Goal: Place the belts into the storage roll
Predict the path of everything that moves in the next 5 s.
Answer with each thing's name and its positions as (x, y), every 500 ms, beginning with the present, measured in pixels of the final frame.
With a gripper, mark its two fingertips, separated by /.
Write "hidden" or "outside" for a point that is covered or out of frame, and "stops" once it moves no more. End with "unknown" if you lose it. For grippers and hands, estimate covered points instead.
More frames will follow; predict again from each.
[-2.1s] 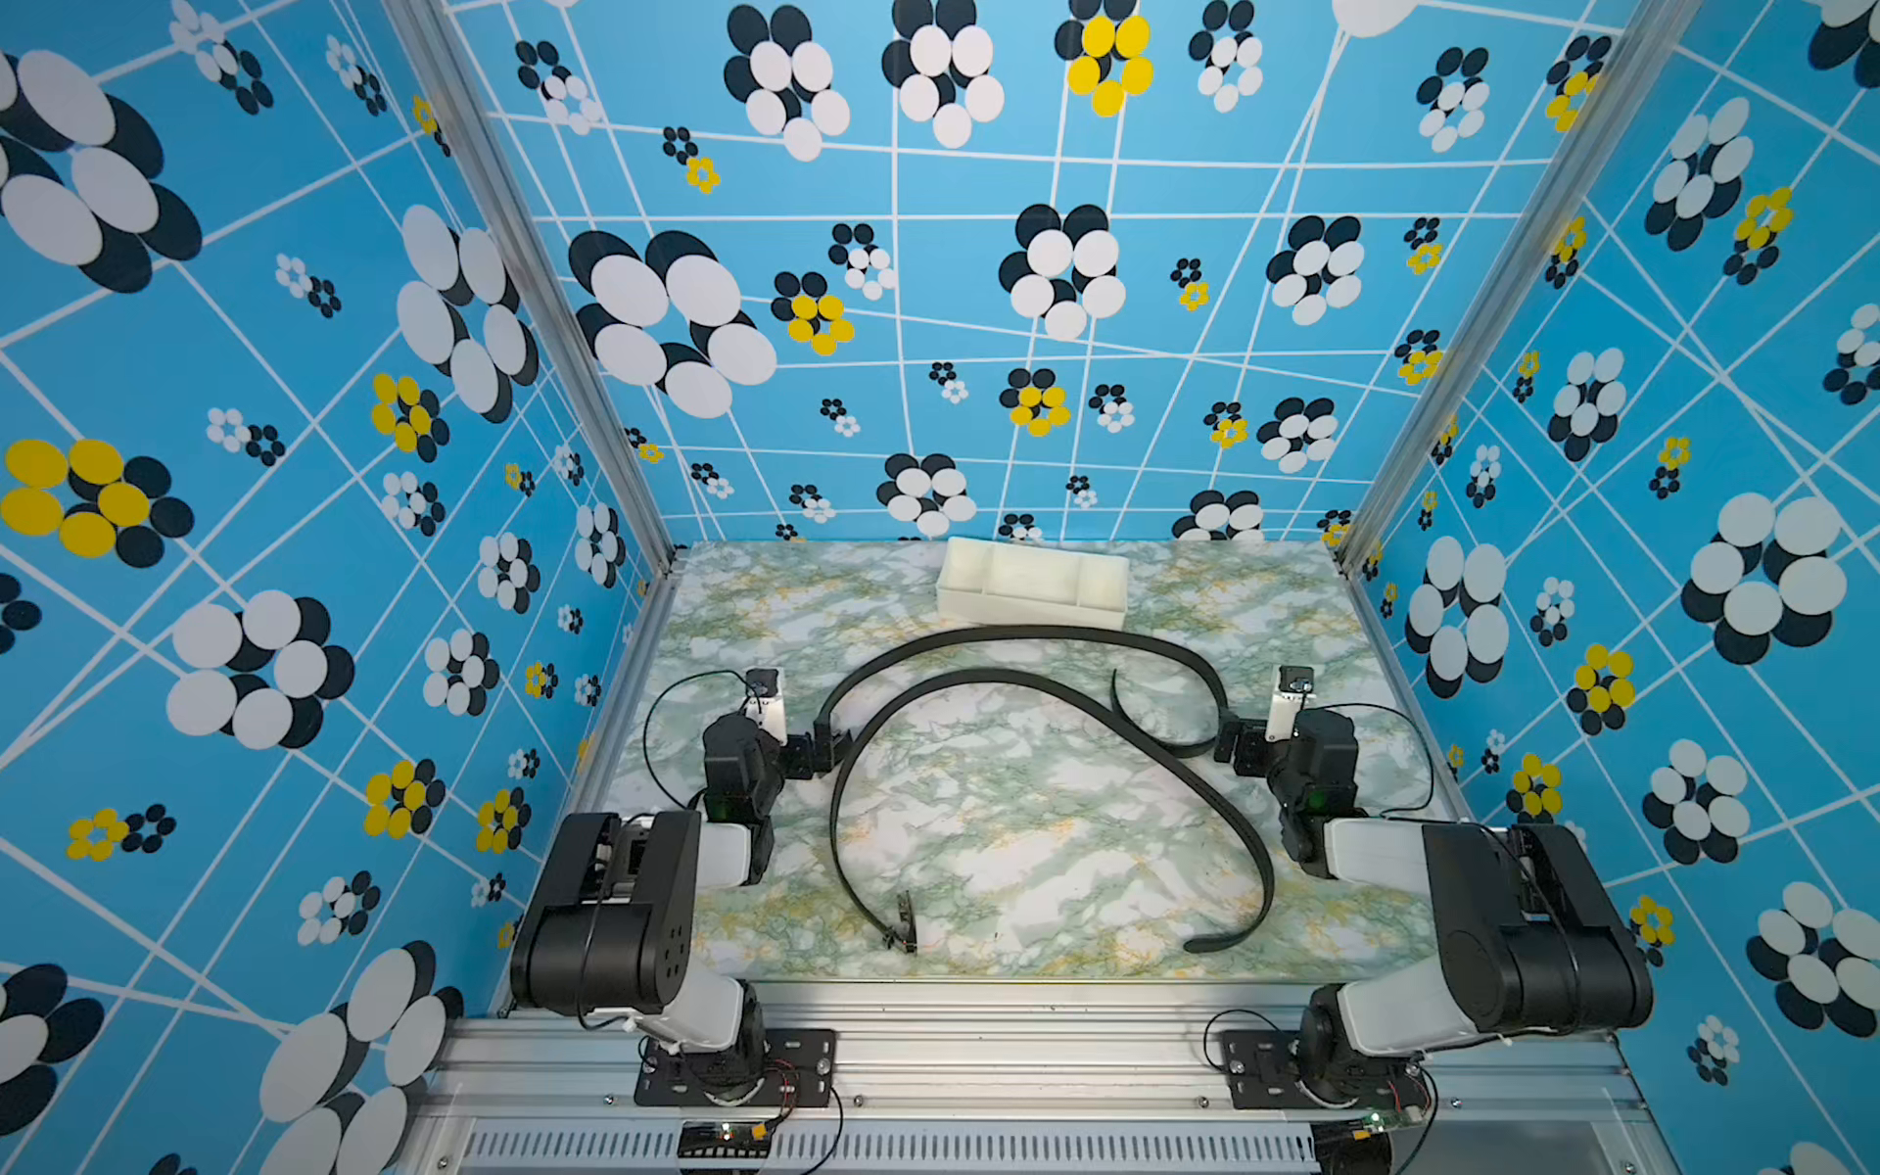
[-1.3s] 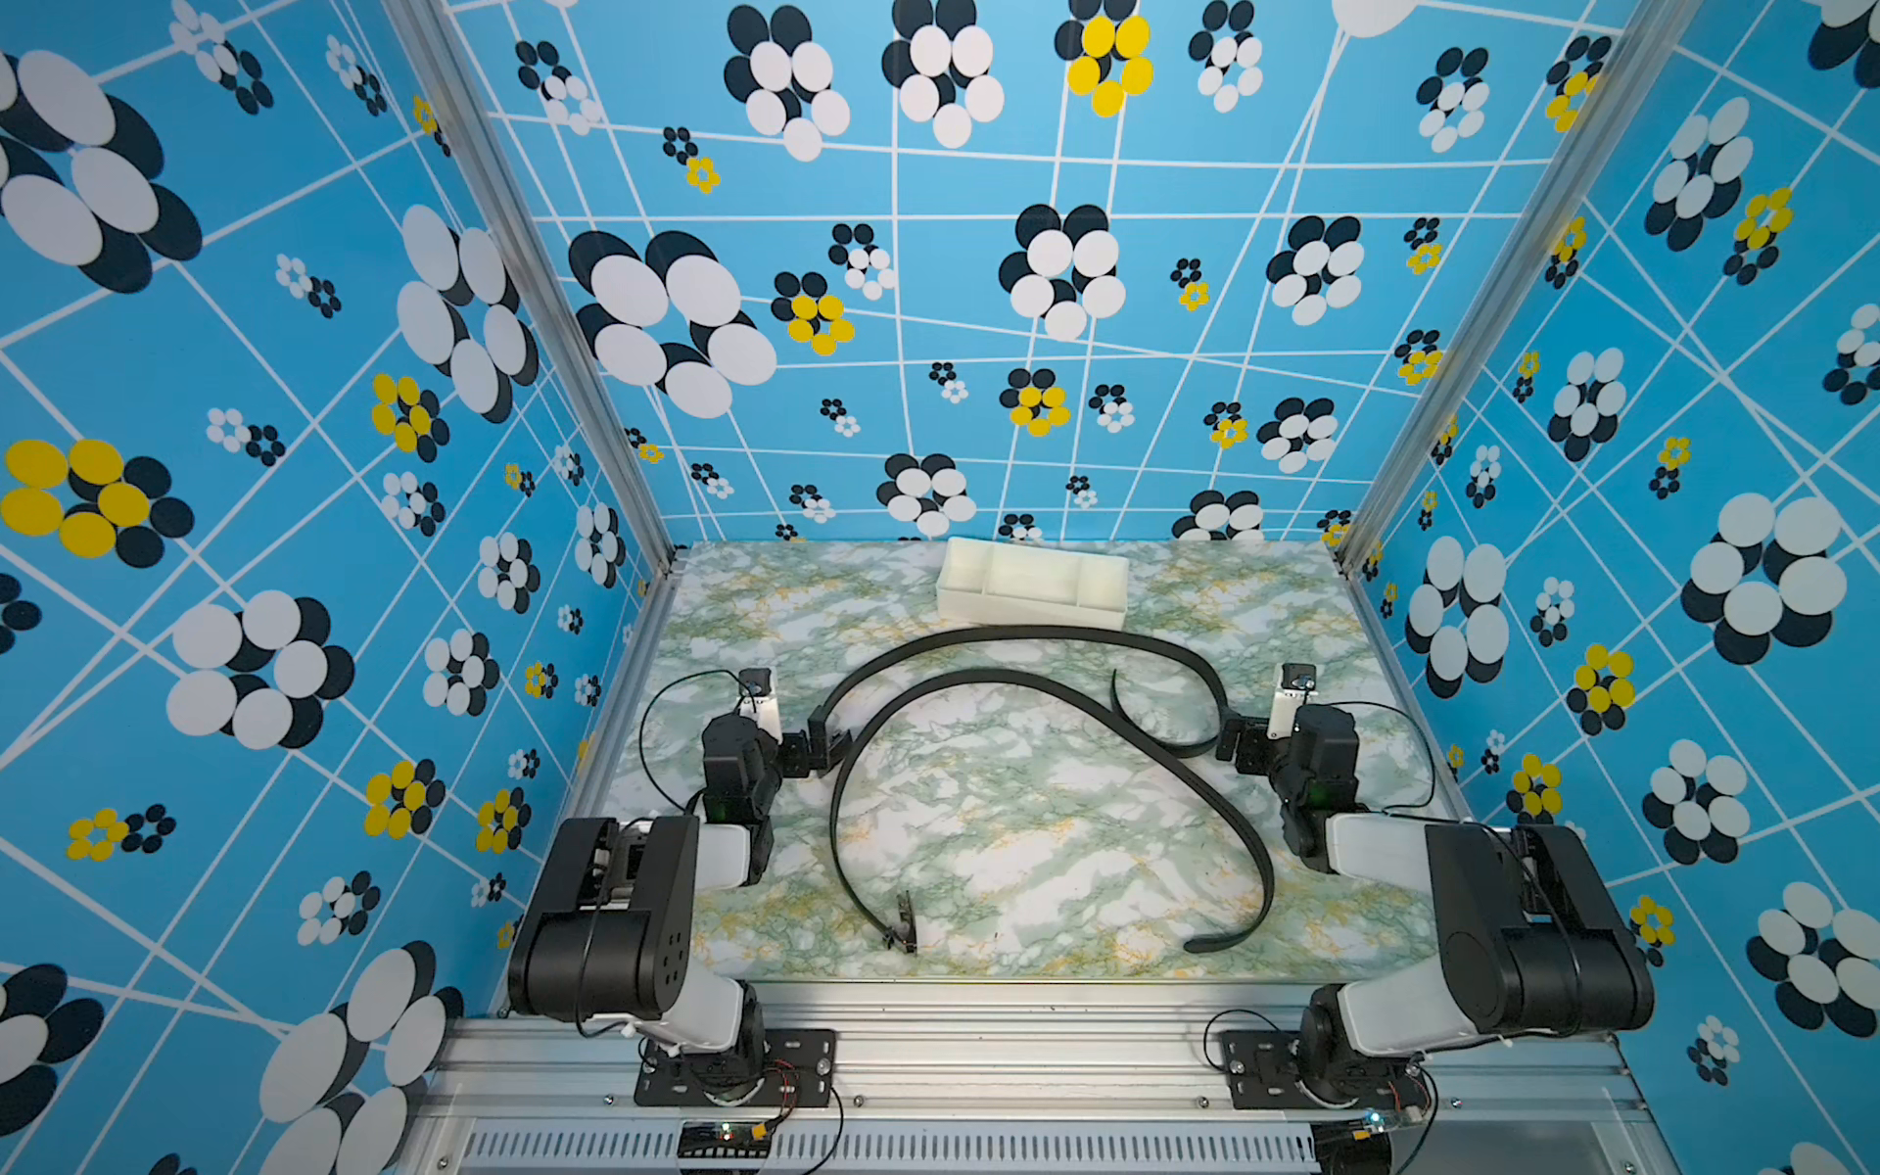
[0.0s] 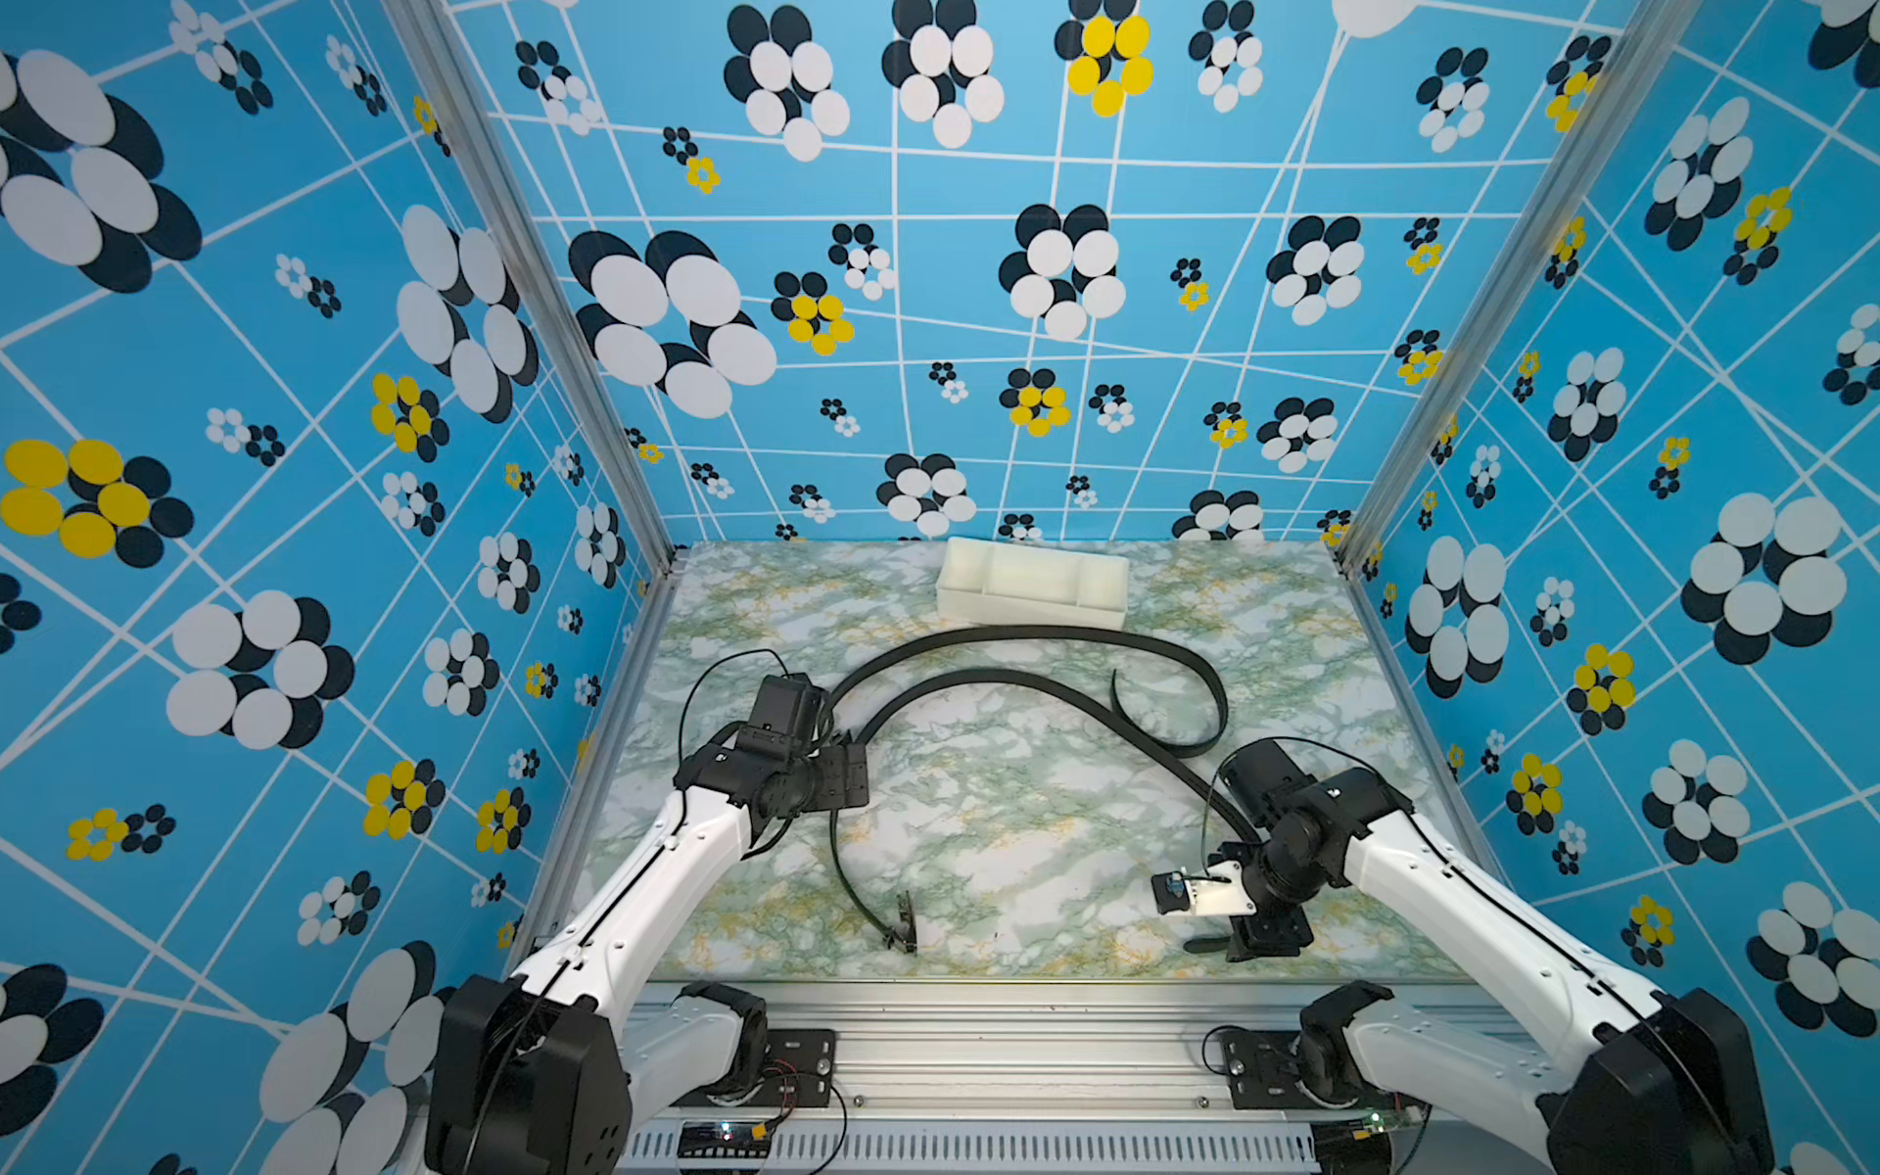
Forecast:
black belt with metal buckle: (1034, 787) (1031, 785) (1022, 775) (1036, 772) (1056, 771) (1076, 774) (1093, 791) (1092, 792) (1068, 797) (1046, 824) (1043, 834)
robot's left gripper: (786, 783)/(861, 776) (788, 786)/(862, 778) (791, 808)/(860, 799) (833, 852)/(856, 848) (911, 876)/(916, 874) (1083, 845)/(1087, 843) (1039, 866)/(1085, 842) (990, 724)/(1032, 717) (931, 767)/(938, 765) (919, 813)/(963, 802) (985, 801)/(1023, 793)
robot's right gripper: (1230, 958)/(1214, 905) (1221, 937)/(1217, 920) (1184, 881)/(1184, 880) (1100, 763)/(1101, 763) (1088, 746)/(1089, 747) (1074, 731)/(1075, 732) (1085, 738)/(1086, 738) (1095, 737)/(1095, 737) (1071, 719)/(1072, 719) (1032, 756)/(1032, 756) (1031, 756)/(1032, 757)

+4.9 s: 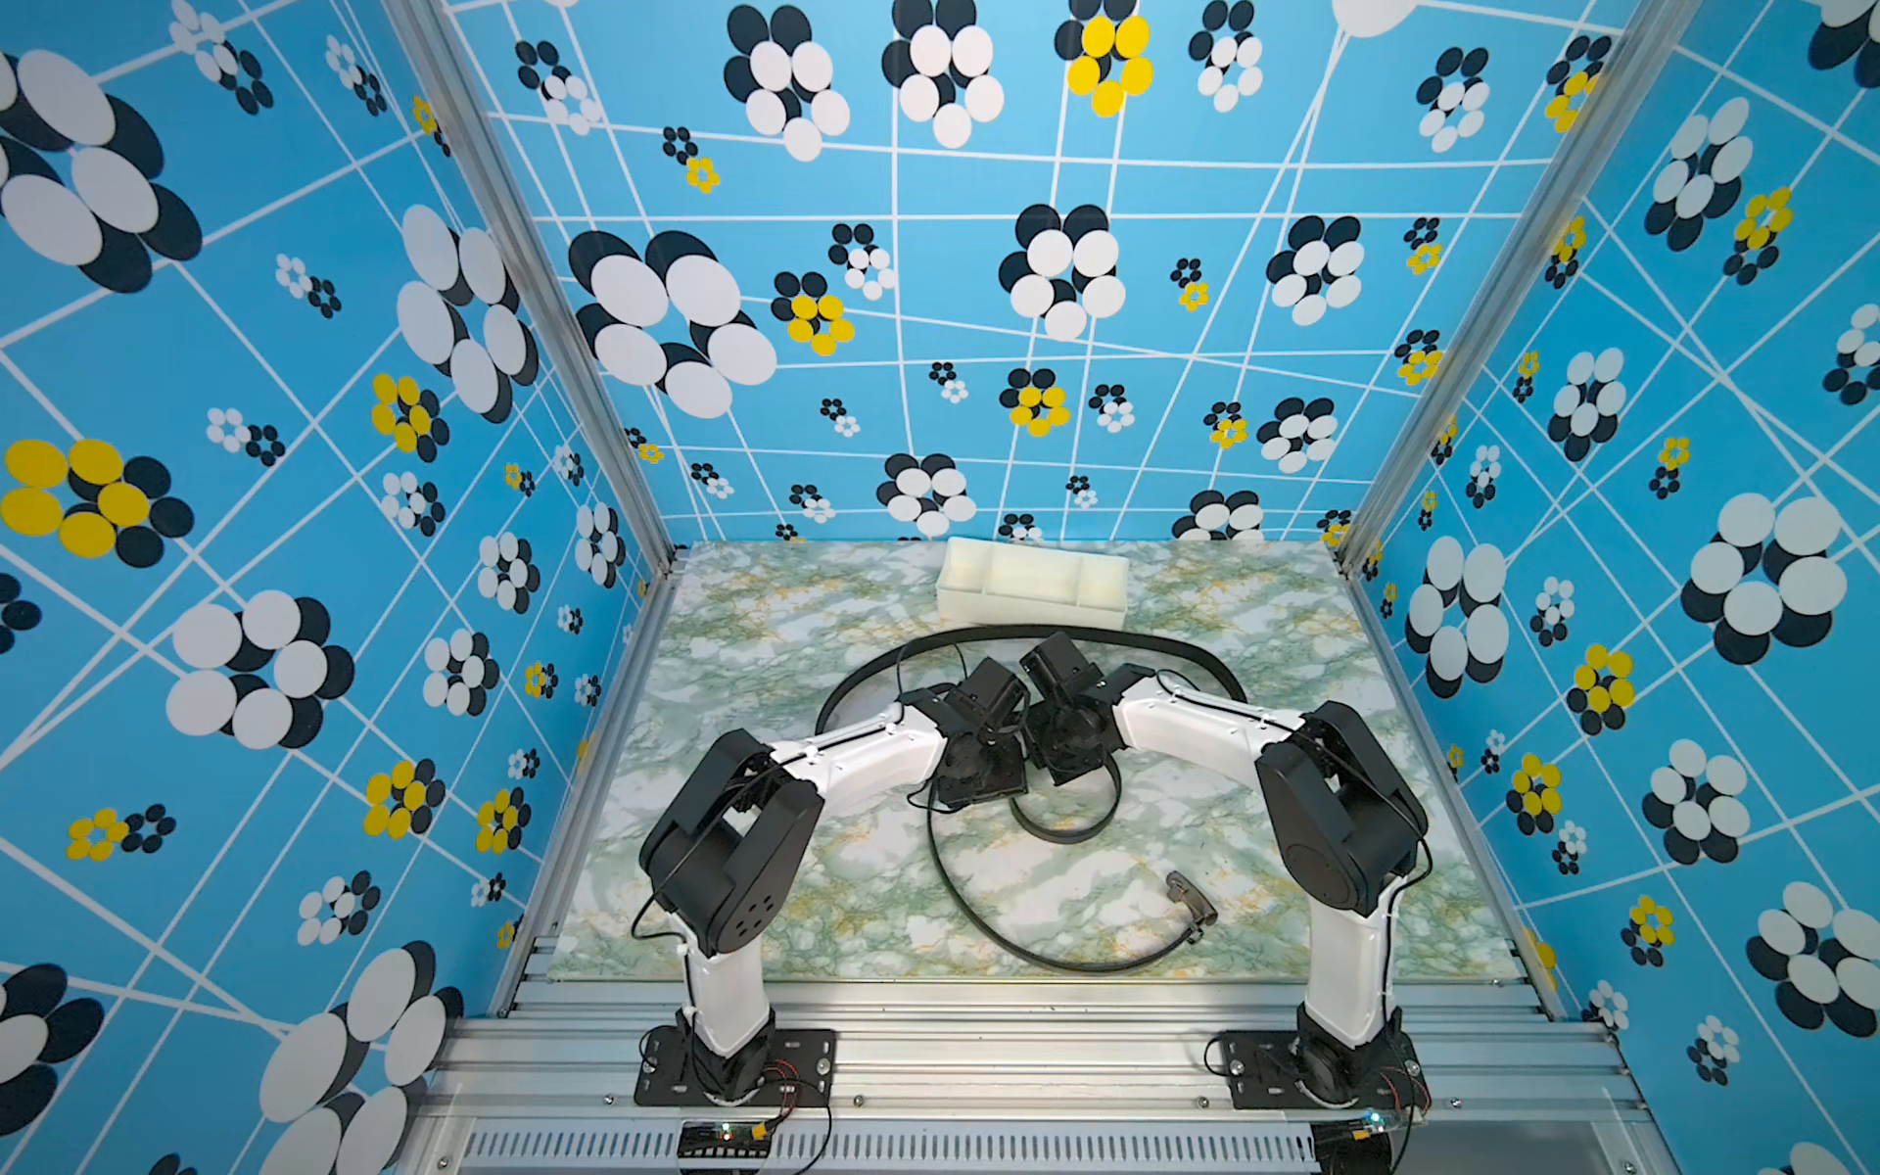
black belt with metal buckle: (1043, 834) (1043, 834) (1043, 836) (1040, 841) (1034, 837) (1018, 818) (977, 813) (982, 811) (991, 809) (999, 807) (1005, 804)
robot's left gripper: (982, 793)/(1021, 785) (1013, 790)/(1022, 789) (1009, 783)/(1015, 784) (998, 793)/(1004, 795) (989, 798)/(994, 800) (962, 817)/(966, 820) (950, 838)/(955, 841) (944, 836)/(949, 839) (939, 837)/(943, 840) (924, 834)/(928, 837) (933, 852)/(937, 856)
robot's right gripper: (1031, 756)/(1032, 757) (1033, 752)/(1036, 758) (1103, 736)/(1153, 794) (1170, 928)/(1225, 983) (1173, 927)/(1174, 929) (1127, 783)/(1128, 783) (1015, 700)/(1036, 703) (1051, 750)/(1077, 755) (1055, 797)/(1056, 797) (1163, 771)/(1165, 771) (1053, 718)/(1054, 717)

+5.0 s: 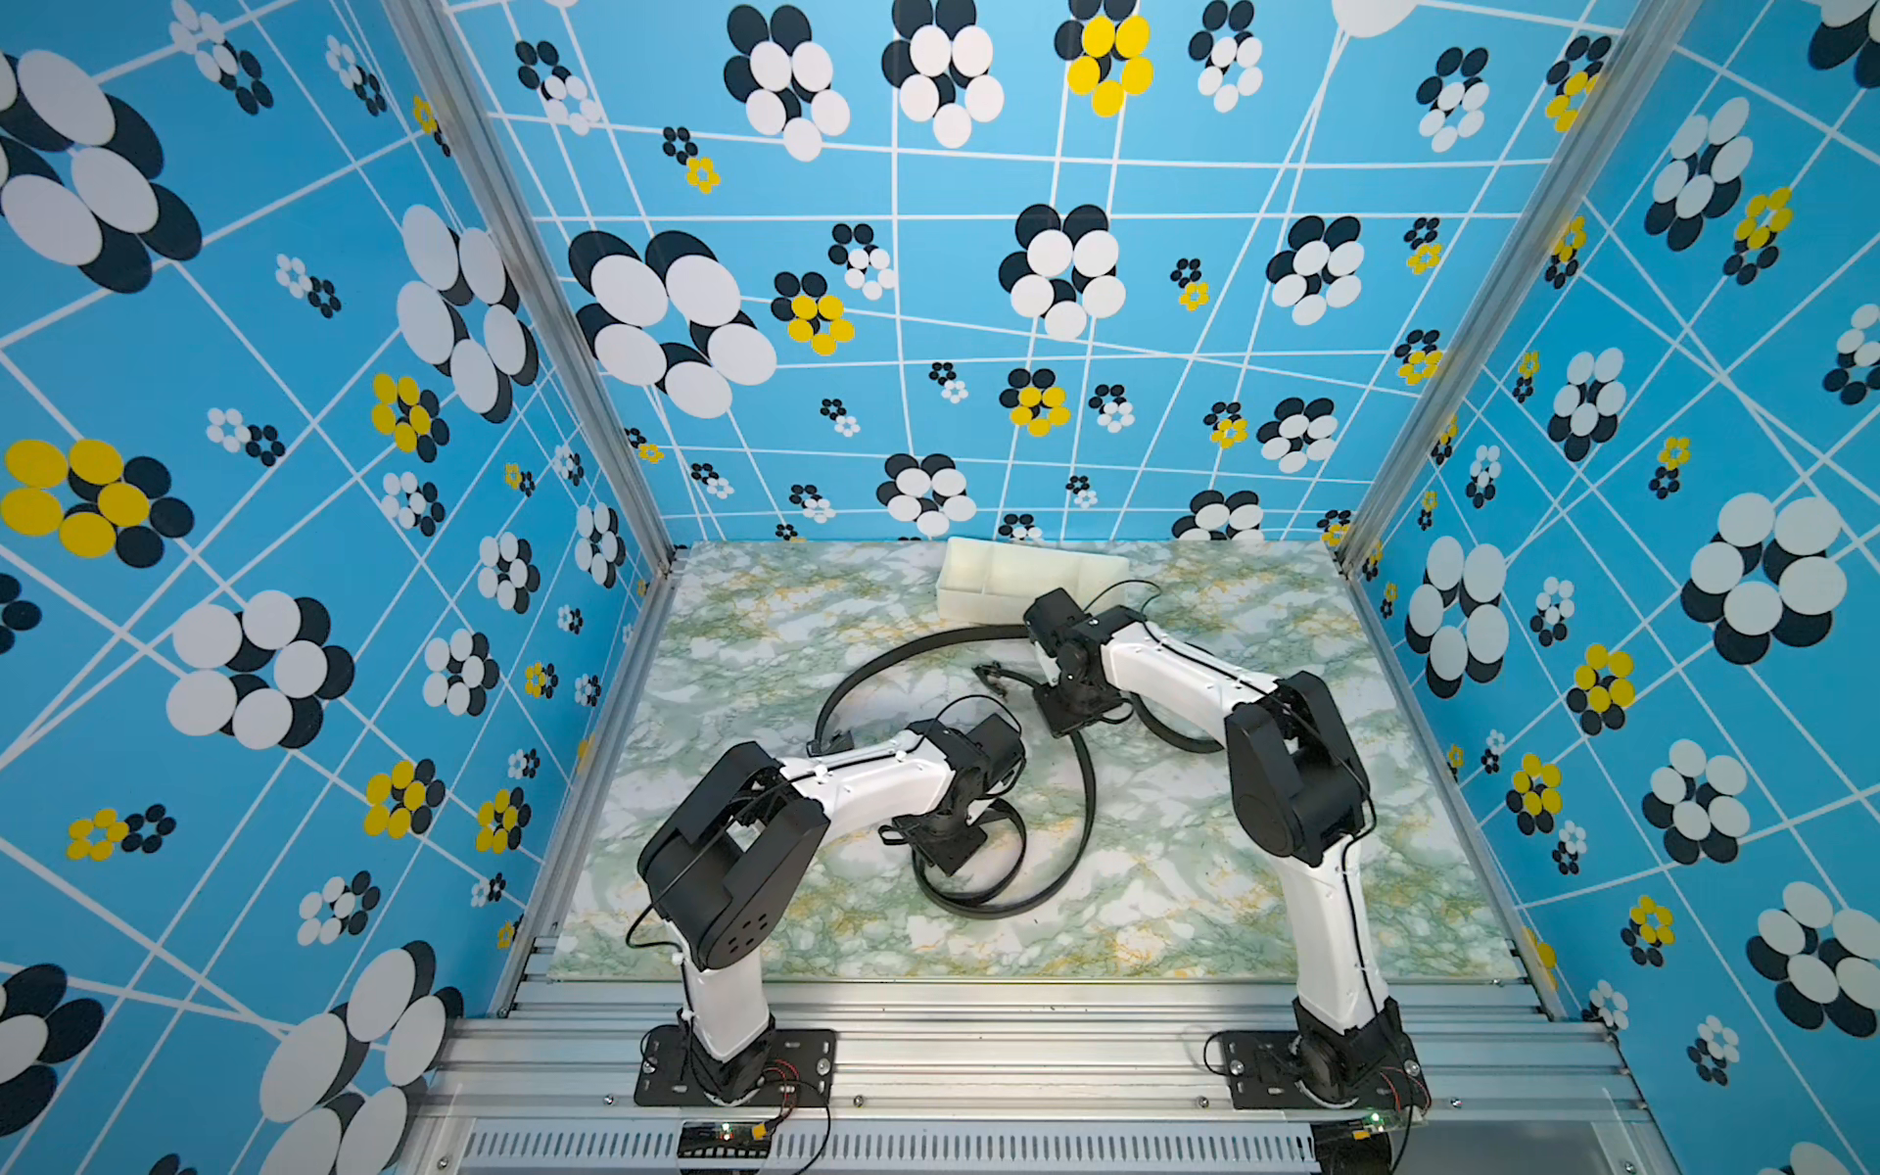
black belt with metal buckle: (1007, 805) (969, 799) (996, 811) (1021, 811) (1038, 808) (991, 800) (981, 803) (995, 809) (999, 811) stops
robot's left gripper: (933, 852)/(936, 856) (937, 853)/(940, 857) (948, 855)/(951, 859) (949, 856)/(952, 860) (950, 857)/(953, 862) (960, 866)/(963, 870) (971, 865)/(974, 869) (971, 865)/(974, 870) (971, 866)/(974, 870) (971, 866)/(975, 872) (971, 854)/(1002, 889)
robot's right gripper: (1066, 720)/(1067, 720) (991, 719)/(1011, 724) (1051, 804)/(1088, 820) (1086, 834)/(1087, 834) (1176, 779)/(1178, 779) (1037, 733)/(1038, 733) (984, 743)/(1001, 748) (1090, 752)/(1122, 769) (1049, 857)/(1082, 874) (1052, 860)/(1074, 872) (1082, 859)/(1092, 862)

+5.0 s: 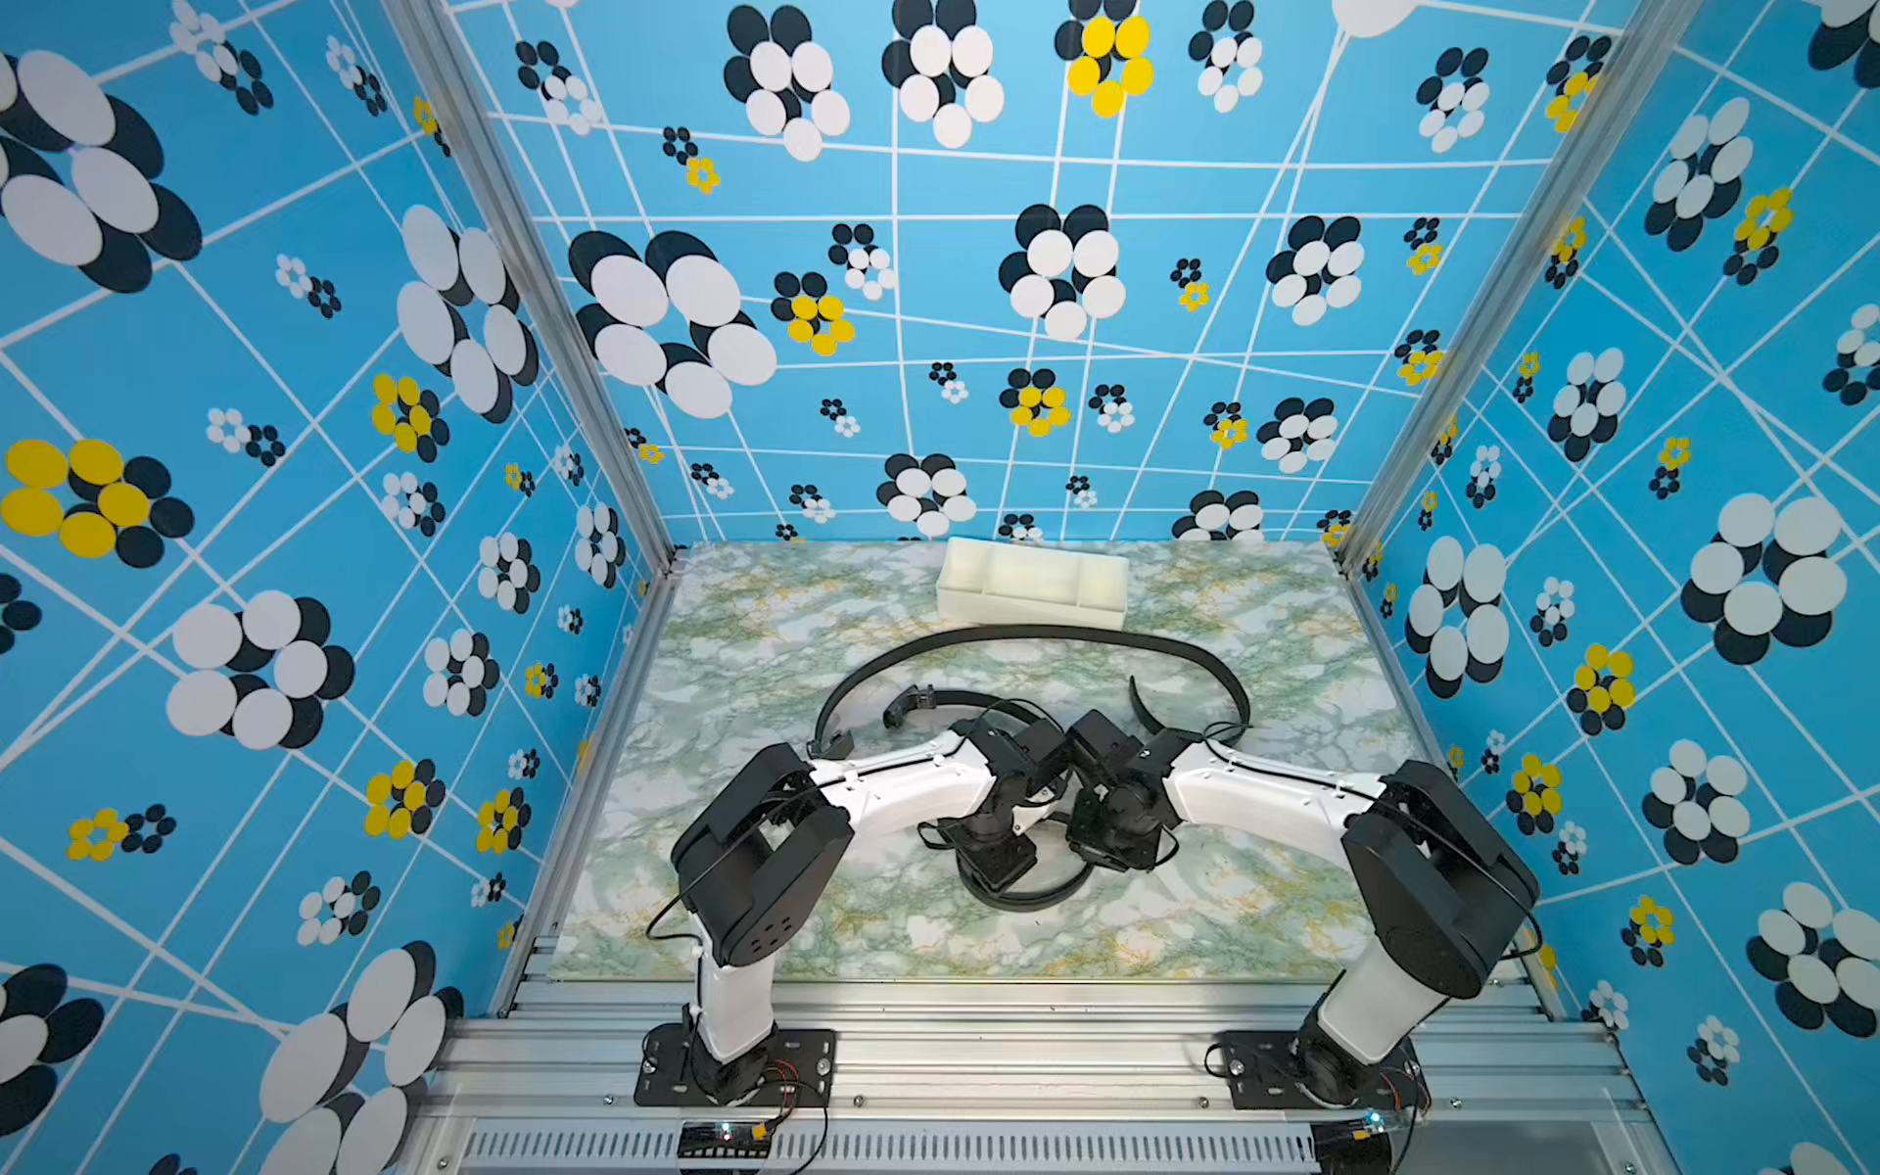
black belt with metal buckle: (1014, 808) (1025, 814) (1025, 814) (1025, 814) (1029, 813) (1045, 808) (1038, 805) (998, 774) (990, 756) (1030, 767) (1043, 764)
robot's left gripper: (972, 851)/(1004, 887) (926, 737)/(977, 764) (916, 682)/(963, 705) (944, 692)/(983, 713) (947, 735)/(955, 739) (902, 771)/(908, 773) (851, 788)/(858, 789) (861, 801)/(867, 803) (878, 837)/(885, 838) (822, 811)/(830, 810) (805, 814)/(816, 813)
robot's right gripper: (1084, 858)/(1094, 862) (1098, 874)/(1108, 875) (1099, 871)/(1109, 872) (1098, 869)/(1109, 871) (1096, 854)/(1112, 858) (1126, 825)/(1147, 834) (1151, 822)/(1173, 834) (1120, 792)/(1130, 800) (1083, 753)/(1092, 763) (1140, 777)/(1159, 791) (1152, 779)/(1166, 789)

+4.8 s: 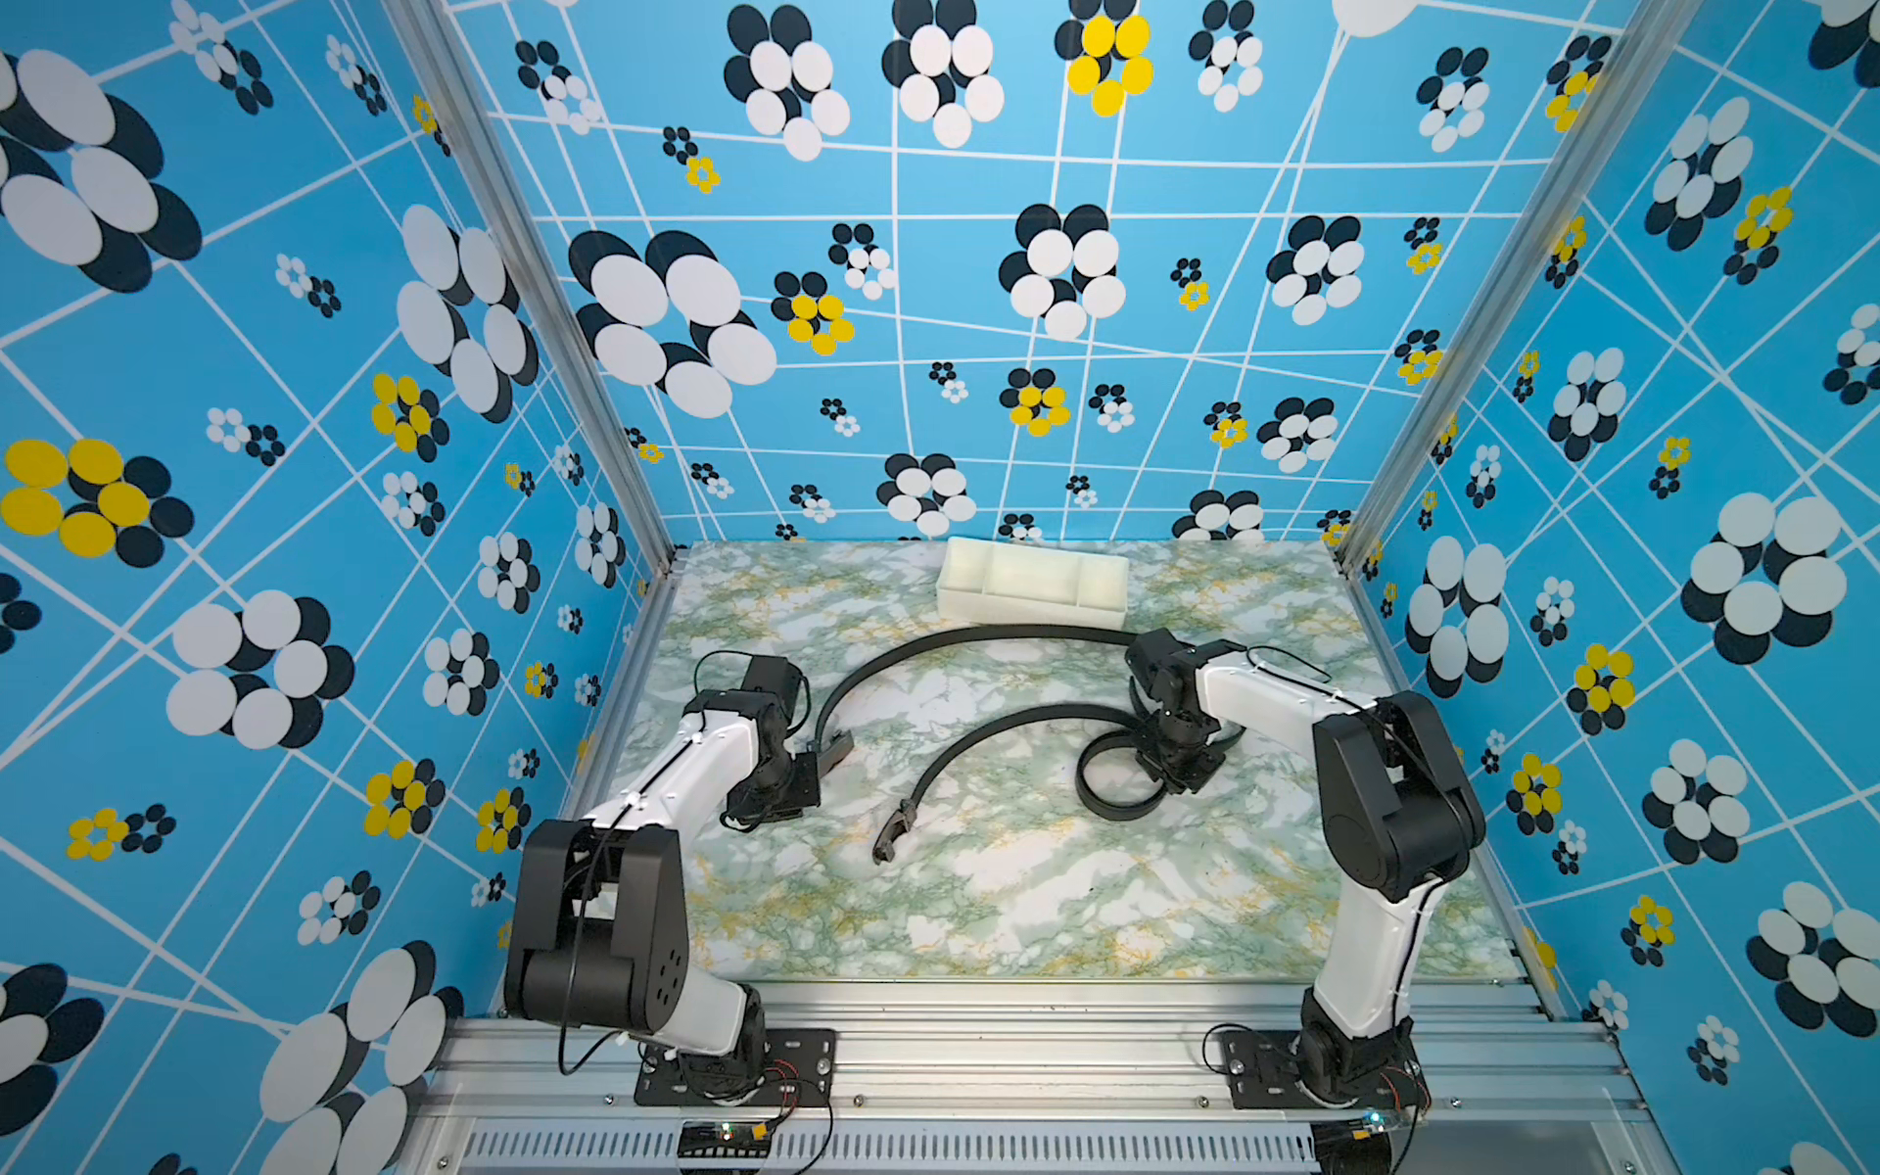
black belt with metal buckle: (1052, 767) (1034, 760) (1020, 754) (1007, 760) (1006, 766) (1017, 762) (1026, 759) stops
robot's left gripper: (788, 816)/(796, 815) (854, 797)/(878, 798) (904, 777)/(943, 784) (904, 793)/(907, 794) (941, 841)/(944, 839) (1041, 822)/(1054, 810) (1022, 833)/(1067, 809) (942, 761)/(988, 740) (966, 752)/(1010, 735) (970, 745)/(985, 741) (966, 745)/(975, 743)
robot's right gripper: (1159, 780)/(1174, 792) (1138, 782)/(1153, 792) (1110, 773)/(1123, 784) (1110, 773)/(1122, 784) (1076, 756)/(1088, 765) (1063, 756)/(1076, 764) (1066, 768)/(1080, 775) (1066, 768)/(1080, 775) (1066, 767)/(1080, 775) (1064, 766)/(1080, 775) (1069, 736)/(1098, 753)

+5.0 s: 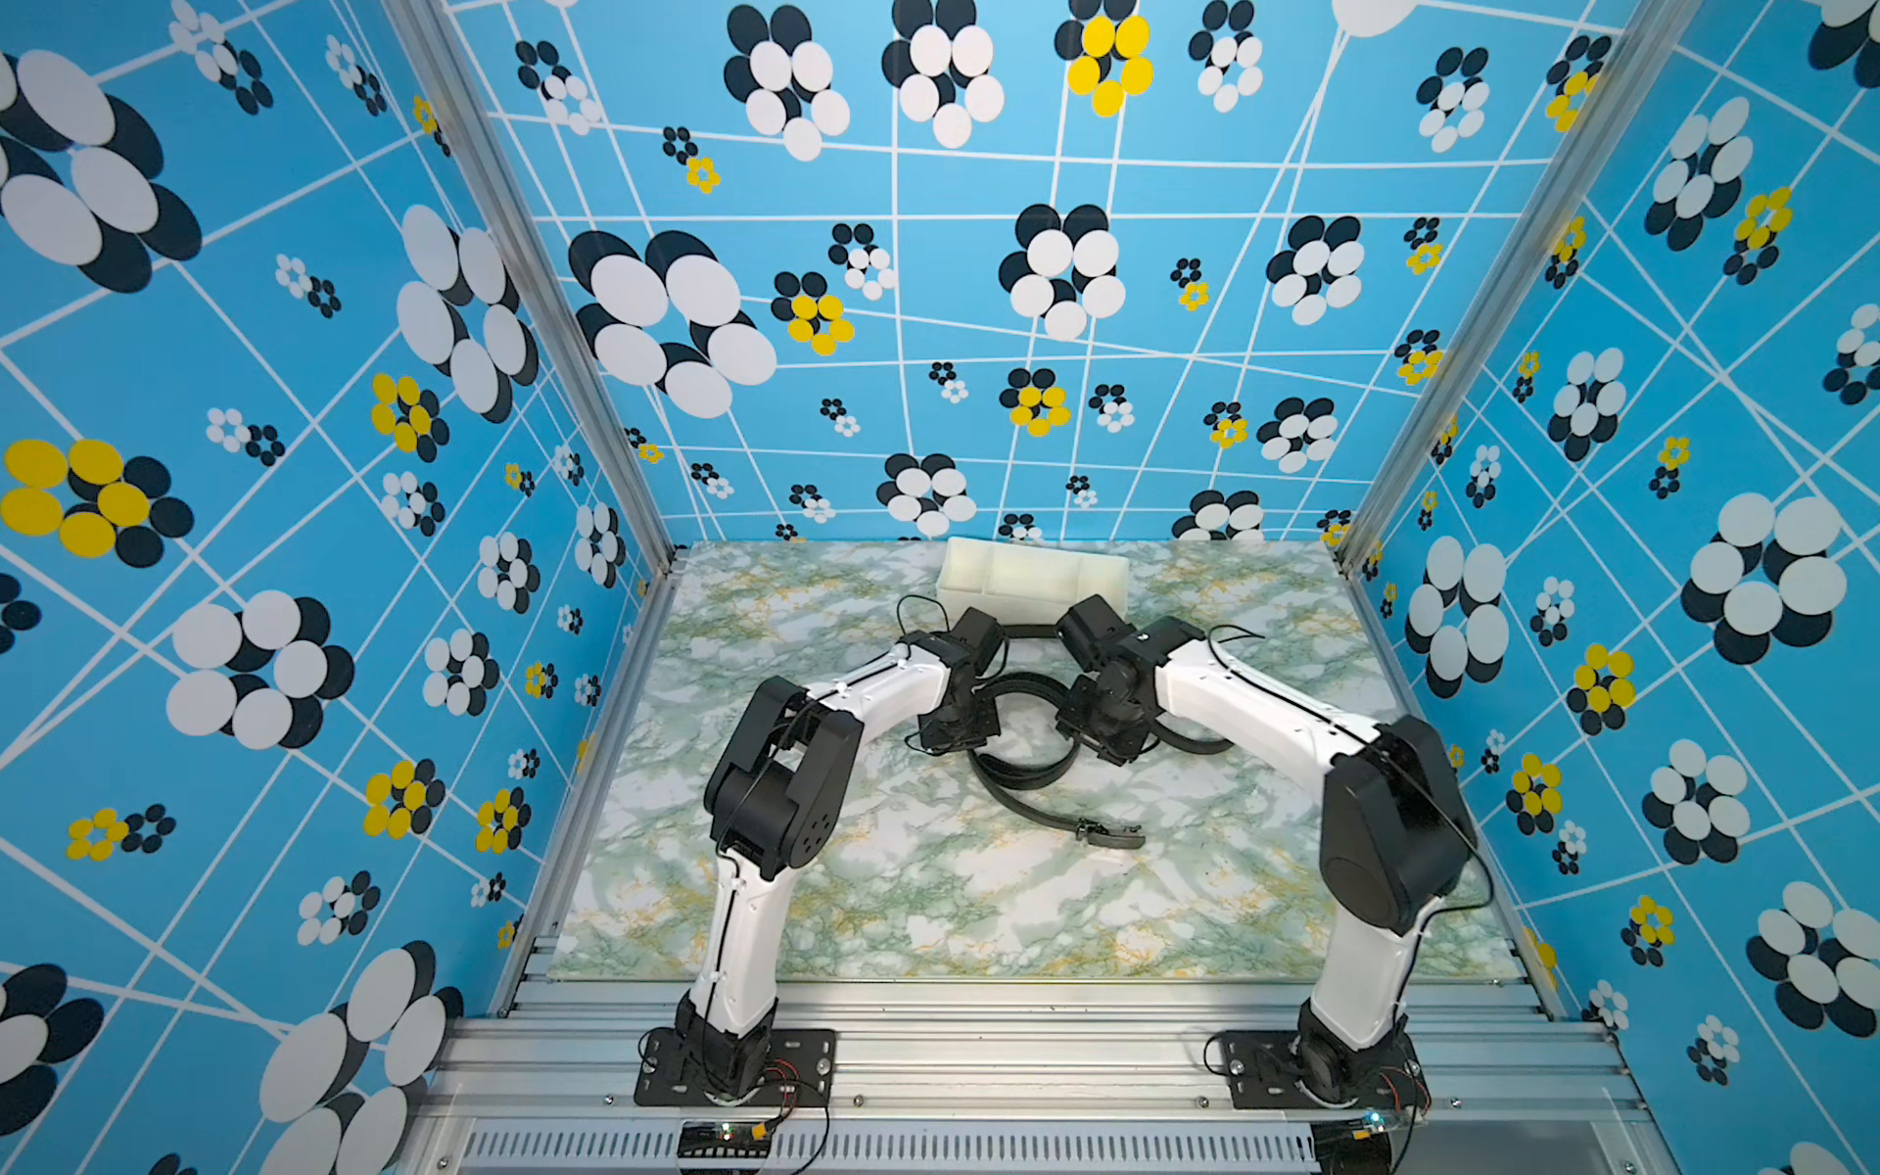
black belt with metal buckle: (1031, 752) (1031, 754) (1031, 755) (1029, 757) (1030, 769) (1023, 781) (1009, 788) (1005, 797) (1009, 803) stops
robot's left gripper: (966, 745)/(975, 743) (963, 743)/(979, 740) (963, 741)/(977, 737) (962, 739)/(975, 737) (954, 740)/(964, 740) (926, 737)/(932, 738) (933, 747)/(940, 749) (953, 781)/(958, 786) (962, 794)/(967, 799) stops
robot's right gripper: (1069, 736)/(1098, 753) (1086, 808)/(1112, 838) (1042, 809)/(1063, 840) (1056, 831)/(1063, 842) (1099, 849)/(1104, 853) (1165, 881)/(1171, 884) (1090, 794)/(1097, 794) (1068, 746)/(1080, 745) (1015, 706)/(1048, 707) (1057, 731)/(1099, 751) (1039, 791)/(1081, 813)

